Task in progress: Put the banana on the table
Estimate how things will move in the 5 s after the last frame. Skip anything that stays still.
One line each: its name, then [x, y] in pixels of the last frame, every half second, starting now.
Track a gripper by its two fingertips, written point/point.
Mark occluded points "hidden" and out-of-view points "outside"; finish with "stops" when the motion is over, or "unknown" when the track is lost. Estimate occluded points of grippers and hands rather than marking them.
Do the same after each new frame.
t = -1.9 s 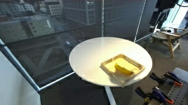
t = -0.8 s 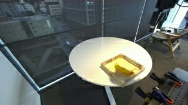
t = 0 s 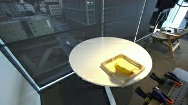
gripper: [158, 29]/[151, 33] [158, 30]/[151, 33] [156, 30]/[149, 33] [150, 31]/[143, 34] [146, 33]/[138, 35] [143, 35]/[135, 38] [140, 38]/[133, 40] [136, 40]/[129, 42] [133, 42]/[126, 44] [134, 45]/[127, 48] [134, 48]/[127, 51]

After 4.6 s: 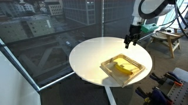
gripper: [134, 46]/[127, 48] [134, 49]/[127, 52] [134, 51]/[127, 54] [134, 54]/[126, 57] [134, 54]/[126, 58] [134, 54]/[127, 58] [132, 55]/[125, 59] [130, 57]/[123, 60] [129, 59]/[122, 63] [128, 59]/[122, 63] [127, 60]/[120, 64]

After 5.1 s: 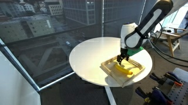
yellow banana: [123, 70] [123, 70] [123, 70] [123, 70] [123, 70] [123, 70] [123, 70] [124, 70] [126, 69] [127, 67] [127, 64]
gripper: [127, 60]/[120, 64] [126, 62]/[120, 66] [126, 63]/[120, 67] [126, 64]/[119, 68] [125, 65]/[118, 69] [125, 65]/[118, 69] [124, 66]/[117, 70] [122, 67]/[118, 70] [124, 69]/[122, 70] [125, 66]/[122, 68] [125, 63]/[122, 65]

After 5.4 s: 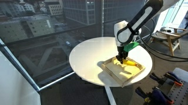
yellow banana: [127, 62] [126, 59] [124, 56] [124, 54] [126, 52] [129, 51] [130, 51] [132, 51] [132, 51] [133, 50] [134, 48]
gripper: [125, 61]/[122, 63] [123, 58]/[120, 59] [121, 54]/[118, 56] [121, 52]/[118, 53] [123, 51]/[120, 52] [127, 50]/[124, 50] [130, 49]/[127, 50] [130, 49]/[127, 50] [130, 49]/[127, 50] [131, 48]/[127, 49] [132, 46]/[129, 47]

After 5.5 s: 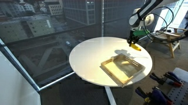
yellow banana: [135, 47] [135, 47] [135, 48] [134, 50] [135, 52] [136, 54] stops
gripper: [133, 46]/[130, 47] [134, 46]/[130, 46] [134, 47]/[130, 48] [133, 49]/[130, 50] [134, 51]/[131, 52] [135, 53]/[132, 54] [136, 54]/[132, 54] [137, 53]/[131, 54] [138, 53]/[130, 53] [137, 50]/[130, 50] [137, 47]/[130, 48]

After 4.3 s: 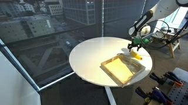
gripper: [137, 51]/[130, 52] [137, 48]/[130, 48] [137, 46]/[129, 47] [135, 44]/[128, 45] [135, 43]/[127, 43] [136, 42]/[129, 43] [137, 42]/[129, 44] [136, 43]/[129, 44] [134, 43]/[127, 45] [133, 43]/[126, 45] [132, 43]/[125, 45]

